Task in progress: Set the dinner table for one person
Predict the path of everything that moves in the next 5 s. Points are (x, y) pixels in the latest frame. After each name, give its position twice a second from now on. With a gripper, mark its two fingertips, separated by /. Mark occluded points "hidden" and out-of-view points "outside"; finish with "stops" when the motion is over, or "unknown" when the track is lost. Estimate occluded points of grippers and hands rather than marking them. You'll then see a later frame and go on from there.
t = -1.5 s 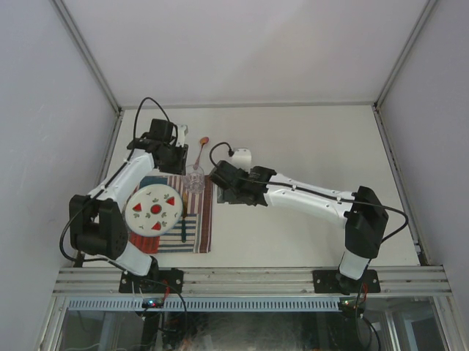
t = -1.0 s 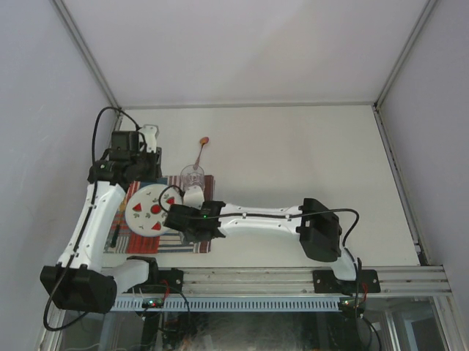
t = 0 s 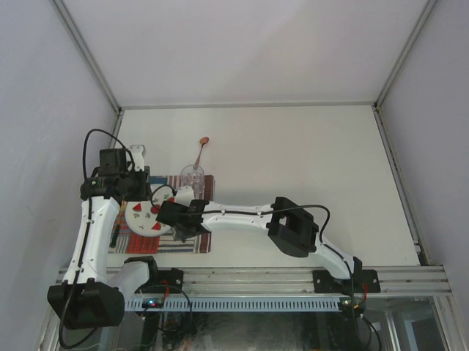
robot's right gripper: (182, 232)/(197, 228) (182, 231)/(192, 229) (188, 232)/(188, 232) (183, 242)/(183, 242) (185, 241)/(185, 241) (187, 240)/(188, 240) (188, 239)/(189, 239) (181, 236)/(195, 237) (188, 224)/(204, 225) (218, 198)/(236, 201) (213, 146)/(227, 149)

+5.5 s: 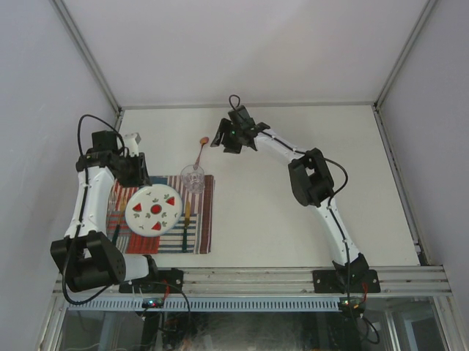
robot's left gripper: (143, 185)/(151, 184) (144, 177)/(151, 176) (142, 179)/(149, 178) (142, 181)/(148, 180) (150, 182)/(156, 180) (156, 168)/(161, 167) (174, 163)/(179, 162) (184, 157)/(189, 157) (200, 164)/(205, 165) (195, 162)/(200, 162) (195, 157)/(200, 157)
robot's right gripper: (211, 146)/(223, 151) (194, 151)/(203, 156) (191, 150)/(199, 155) (195, 156)/(196, 156) (204, 154)/(208, 158) (219, 153)/(223, 156) (220, 154)/(225, 157) (227, 156)/(231, 159) stops

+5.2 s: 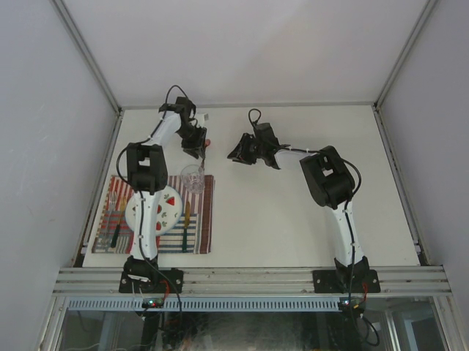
copper spoon: (204, 154) (209, 155) (212, 155) (212, 155) (210, 155) (211, 156) (223, 157) (236, 158) (244, 169) (241, 183) (245, 183)
robot's left gripper: (200, 158)/(205, 158) (214, 163)/(218, 164) (211, 156)/(215, 158) (166, 121)/(172, 121) (115, 135)/(121, 133) (113, 146)/(120, 145) (114, 149)/(121, 147) (113, 149)/(120, 147) (118, 155)/(124, 153) (121, 161)/(128, 159) (121, 161)/(128, 159)
robot's right gripper: (230, 156)/(234, 158) (230, 156)/(234, 158) (227, 156)/(236, 159) (211, 136)/(224, 137) (216, 161)/(229, 160) (199, 163)/(211, 163) (211, 163)/(212, 163) (232, 164)/(232, 164) (254, 173)/(255, 173) (250, 187)/(251, 187) (250, 195)/(255, 193)

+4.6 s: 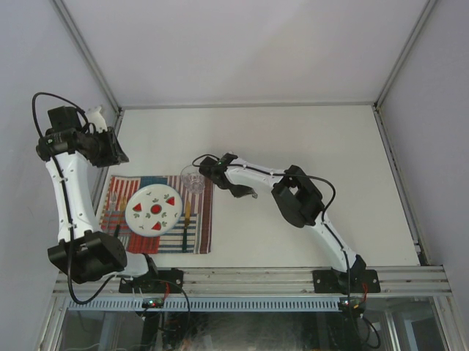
copper spoon: (243, 184) (245, 183) (245, 183) (250, 177) (252, 173) (252, 173) (252, 173) (253, 183) (254, 191) hidden (256, 191)
robot's left gripper: (121, 161)/(127, 159) (122, 161)/(128, 160) (119, 165)/(126, 163) (117, 165)/(124, 163) (114, 160)/(121, 159) (113, 160)/(120, 159) (113, 165)/(121, 163) (114, 165)/(121, 163) (117, 175)/(124, 174) (122, 184)/(129, 184) (122, 186)/(130, 186)
robot's right gripper: (252, 191)/(253, 190) (248, 197)/(250, 197) (246, 201)/(246, 201) (262, 186)/(263, 186) (286, 171)/(287, 171) (268, 165)/(268, 165) (242, 156)/(243, 156) (239, 179)/(239, 179) (239, 204)/(240, 204) (242, 218)/(243, 218) (228, 189)/(228, 189)

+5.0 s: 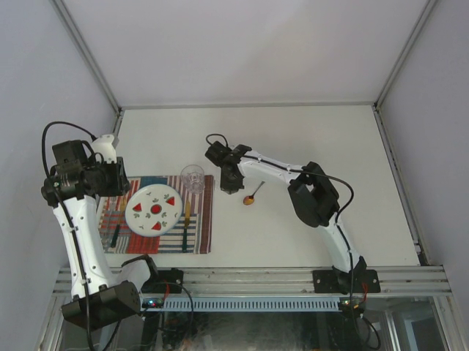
copper spoon: (256, 191) (256, 191) hidden hidden (261, 192) (261, 192) (261, 192) (260, 192) (266, 193) (270, 195) (265, 197)
robot's right gripper: (230, 192)/(231, 192) (241, 196)/(241, 196) (250, 212)/(251, 212) (251, 211)/(252, 211) (257, 191)/(258, 191) (273, 194)/(273, 194) (267, 203)/(268, 203) (246, 192)/(247, 192) (260, 193)/(260, 193) (272, 204)/(272, 204) (264, 204)/(264, 204)

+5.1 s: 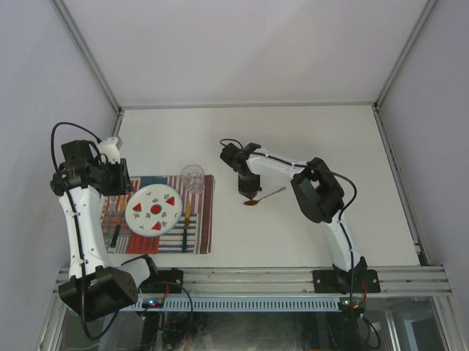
copper spoon: (264, 197) (260, 203) (260, 203) (260, 203) (260, 203) (262, 203) (265, 198) (275, 193) stops
robot's left gripper: (126, 189)/(133, 188) (125, 191)/(132, 190) (125, 191)/(132, 190) (128, 197)/(135, 196) (128, 198)/(135, 198) (128, 198)/(135, 198) (126, 199)/(134, 198) (127, 199)/(134, 198) (123, 196)/(130, 195) (120, 200)/(128, 200) (123, 203)/(131, 203)
robot's right gripper: (252, 198)/(252, 198) (230, 178)/(231, 178) (254, 169)/(258, 169) (257, 209)/(258, 209) (242, 210)/(242, 210) (246, 204)/(246, 204) (248, 189)/(249, 189) (267, 179)/(268, 179) (259, 169)/(274, 168) (267, 201)/(279, 200) (266, 200)/(277, 201)

